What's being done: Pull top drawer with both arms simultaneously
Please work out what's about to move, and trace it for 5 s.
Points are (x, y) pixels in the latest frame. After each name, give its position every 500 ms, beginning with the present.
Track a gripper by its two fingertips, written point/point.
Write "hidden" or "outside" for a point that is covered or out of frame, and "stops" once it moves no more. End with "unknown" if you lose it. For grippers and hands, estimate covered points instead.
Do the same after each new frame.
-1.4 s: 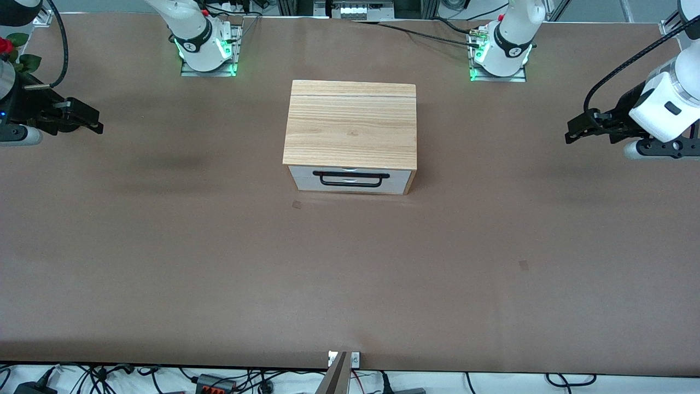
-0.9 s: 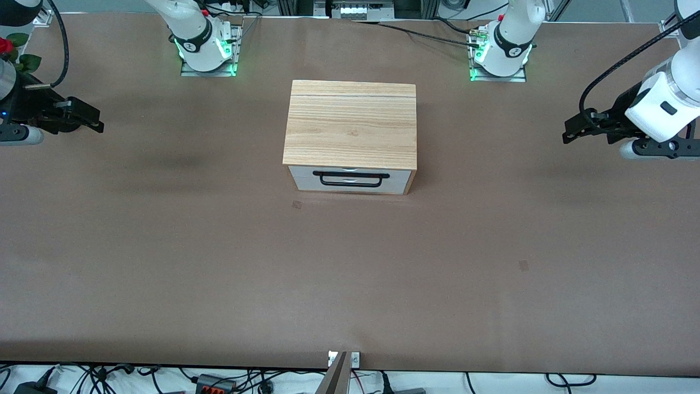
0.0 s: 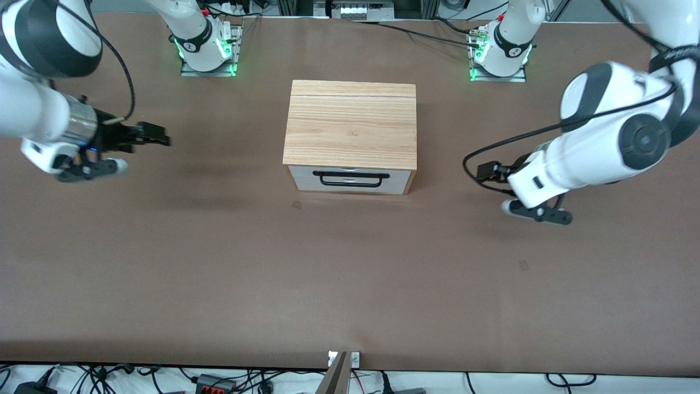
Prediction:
white-fronted wooden drawer with black handle: (350, 172) (350, 172) (350, 172) (350, 172) (350, 172) (350, 172) (350, 172) (350, 172) (350, 176) (350, 185) (350, 189)
robot's left gripper: (481, 178)/(516, 186) (434, 188)/(462, 195) (393, 197)/(412, 202) (383, 187)/(393, 193) (378, 187)/(383, 192) (373, 183)/(376, 186) (373, 184)/(375, 185) (373, 185)/(375, 186) (374, 193)/(376, 195) (375, 209)/(376, 210) (375, 216)/(377, 217)
robot's right gripper: (132, 149)/(165, 142) (226, 172)/(246, 165) (296, 190)/(308, 179) (315, 190)/(322, 179) (319, 183)/(324, 175) (325, 179)/(327, 173) (326, 179)/(326, 177) (326, 179)/(326, 177) (326, 189)/(326, 187) (326, 205)/(326, 203) (325, 213)/(325, 210)

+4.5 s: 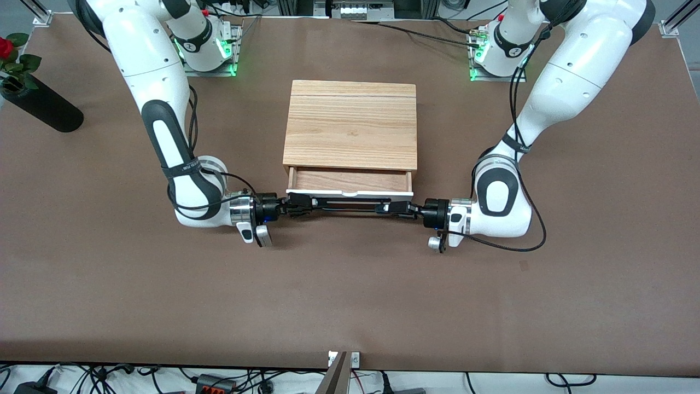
robot's left gripper: (375, 209)/(376, 210) (375, 216)/(377, 217) (376, 217)/(379, 220) (383, 221)/(391, 229) (416, 225)/(429, 241) (474, 213)/(493, 236) (540, 191)/(569, 217) (586, 183)/(627, 201) (582, 165)/(626, 179) (562, 138)/(605, 142) (555, 138)/(597, 142)
robot's right gripper: (326, 205)/(326, 203) (325, 213)/(325, 210) (316, 220)/(317, 210) (312, 222)/(313, 210) (261, 225)/(273, 208) (166, 215)/(189, 195) (97, 172)/(131, 155) (54, 140)/(97, 132) (67, 139)/(108, 137) (56, 135)/(98, 137) (55, 135)/(98, 137)

